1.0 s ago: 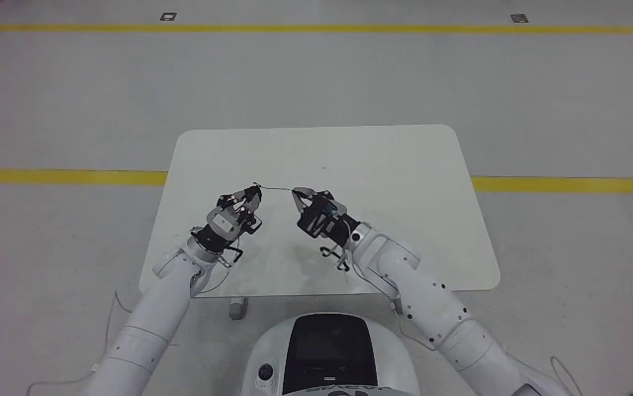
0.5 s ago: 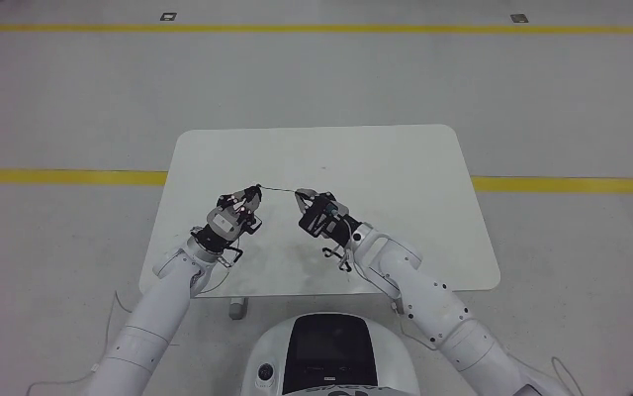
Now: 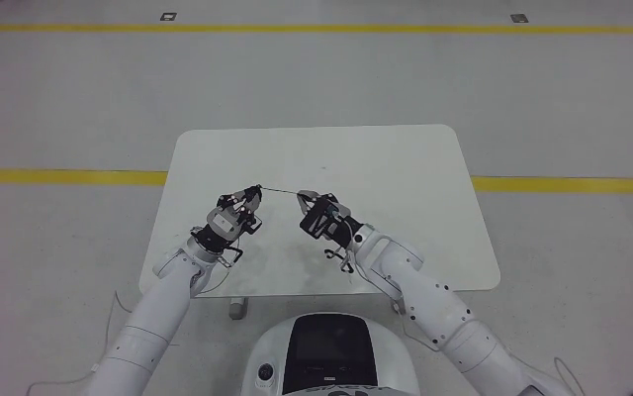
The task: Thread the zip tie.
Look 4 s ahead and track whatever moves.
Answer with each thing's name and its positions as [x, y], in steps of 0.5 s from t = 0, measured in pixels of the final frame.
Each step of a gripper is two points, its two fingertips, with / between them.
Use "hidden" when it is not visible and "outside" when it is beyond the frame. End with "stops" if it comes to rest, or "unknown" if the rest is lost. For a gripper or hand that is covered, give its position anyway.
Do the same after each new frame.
thin black zip tie: [277, 190] [271, 197] [266, 203] [257, 199] [251, 198] [244, 195] stops
robot's left gripper: [259, 187]/[258, 187] [259, 187]/[258, 187] [259, 187]/[258, 187] [250, 186]/[249, 185] [248, 183]/[248, 182] [238, 178]/[238, 177] stops
robot's right gripper: [297, 194]/[298, 193] [303, 196]/[304, 195] [303, 207]/[323, 184] [313, 216]/[355, 176] [322, 207]/[366, 170] [329, 201]/[374, 168] stops

